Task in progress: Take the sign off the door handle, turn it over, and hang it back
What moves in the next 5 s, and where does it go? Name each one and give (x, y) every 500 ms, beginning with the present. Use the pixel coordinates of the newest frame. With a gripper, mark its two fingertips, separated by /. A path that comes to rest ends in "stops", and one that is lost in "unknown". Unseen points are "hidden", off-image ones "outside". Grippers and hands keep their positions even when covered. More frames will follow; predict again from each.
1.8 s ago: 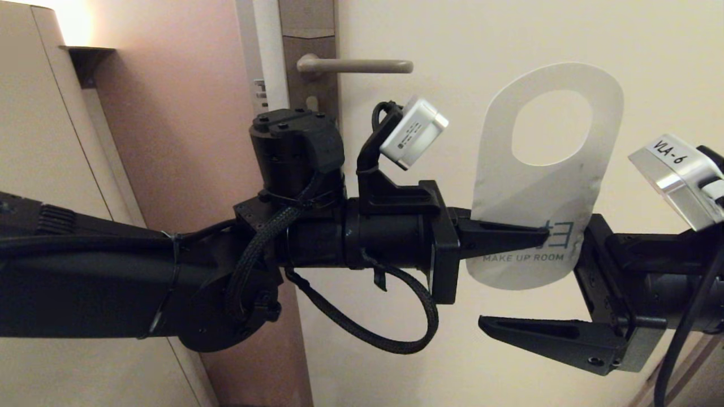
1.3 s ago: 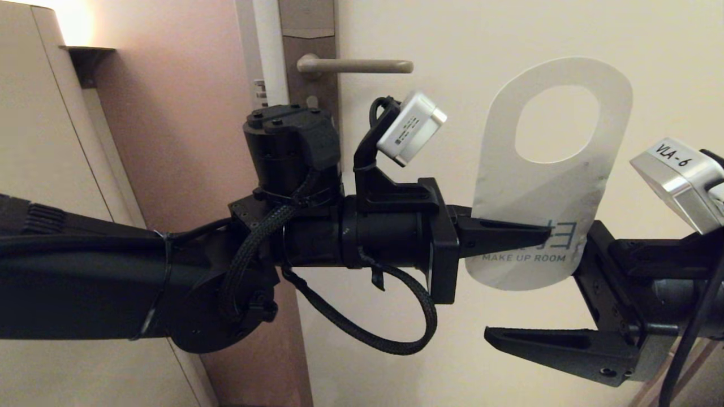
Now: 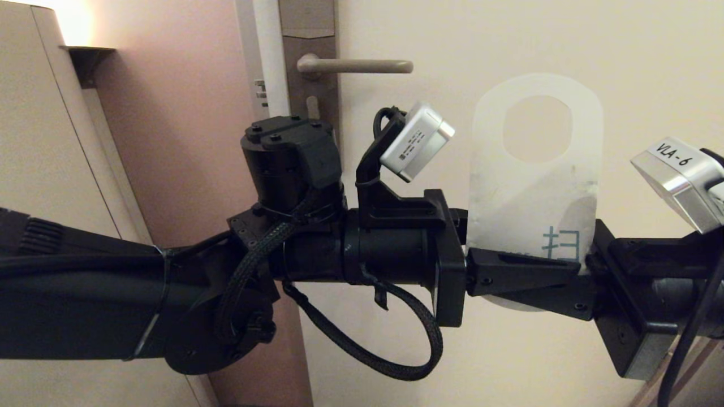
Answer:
door hanger sign: (535, 192) (537, 197) (550, 198) (558, 213) (569, 207) (579, 200) (590, 191) (599, 191) (612, 199) (628, 208) (637, 219)
robot's left gripper: (539, 232)/(567, 265) (504, 217)/(554, 272) (440, 203)/(482, 254) (415, 222)/(437, 259) (373, 223)/(374, 224) (275, 215)/(276, 215) (148, 263)/(150, 263) (67, 321)/(69, 321) outside outside outside
robot's right gripper: (480, 274)/(480, 266) (483, 279)/(483, 271) (492, 280)/(491, 272) (500, 293)/(500, 285) (508, 287)/(508, 279) (512, 274)/(513, 267) (517, 257)/(519, 251) (523, 256)/(525, 250) (536, 263)/(538, 257) (546, 272)/(548, 266) (560, 277)/(563, 271)

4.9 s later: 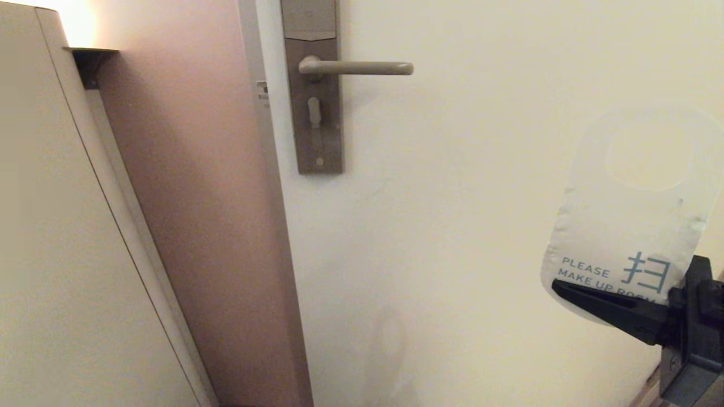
door hanger sign: (636, 218) (642, 220) (649, 221) (655, 222) (647, 207) (633, 188) (588, 155) (535, 136) (494, 119) (472, 113) (452, 107)
robot's right gripper: (554, 275)/(557, 269) (583, 266)/(586, 262) (589, 268)/(593, 264) (589, 265)/(593, 262) (586, 243)/(591, 240) (584, 234)/(588, 231) (540, 212)/(544, 209) (495, 187)/(500, 184) (456, 165)/(462, 162) (440, 161)/(446, 158) (422, 154)/(428, 152)

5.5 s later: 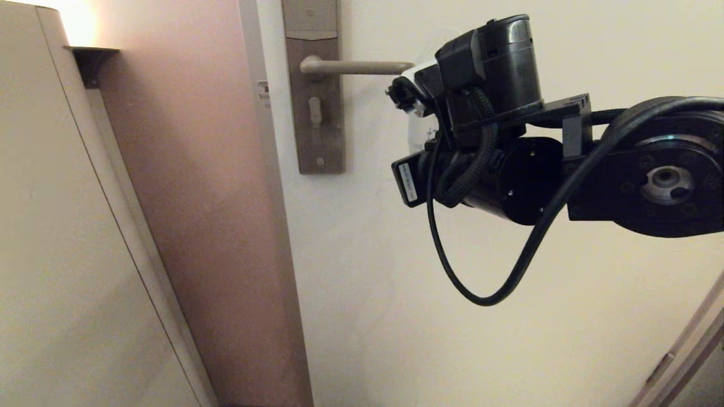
door hanger sign: (438, 102) (424, 102) (411, 103) (399, 104) (389, 107) (379, 111) (371, 114) (364, 117) stops
robot's right gripper: (414, 156)/(420, 153) (420, 149)/(426, 147) (403, 149)/(408, 147) (375, 152)/(381, 150) (364, 162)/(370, 160) (367, 160)/(373, 158) (358, 171)/(363, 168) (343, 183)/(367, 171) (338, 186)/(388, 159) (366, 193)/(431, 151) (382, 189)/(455, 144)

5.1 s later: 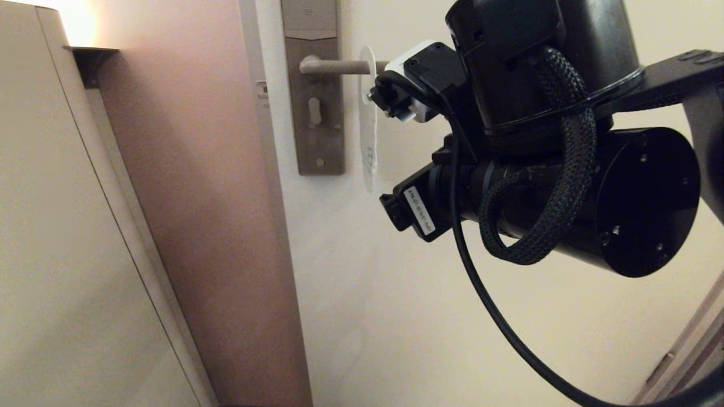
door hanger sign: (369, 120) (369, 120) (368, 120) (363, 116) (350, 110) (326, 103) (309, 104) (306, 110) (309, 113) stops
robot's right gripper: (382, 189)/(455, 144) (407, 162)/(419, 155) (394, 137)/(395, 137) (374, 134)/(375, 134) (354, 128)/(355, 128) (328, 117)/(329, 116) (308, 116)/(310, 115) (299, 121)/(300, 120) (307, 134)/(308, 134) (337, 144)/(338, 144) (394, 157)/(396, 157)

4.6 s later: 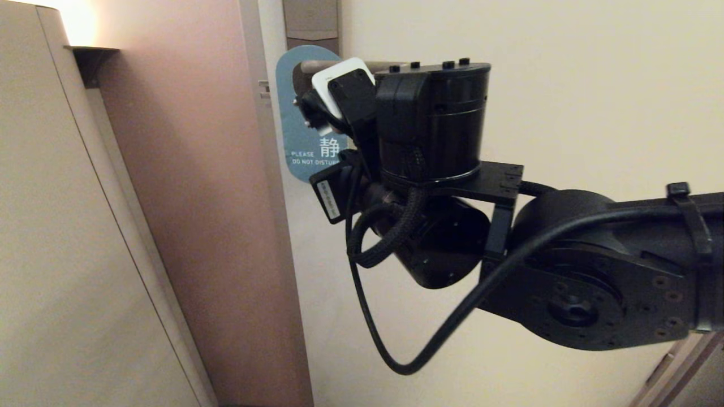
robot's right gripper: (343, 147)/(344, 146) (411, 162)/(412, 161) (540, 166)/(541, 166) (681, 177)/(683, 177) outside outside (721, 399)/(723, 399) outside outside stops

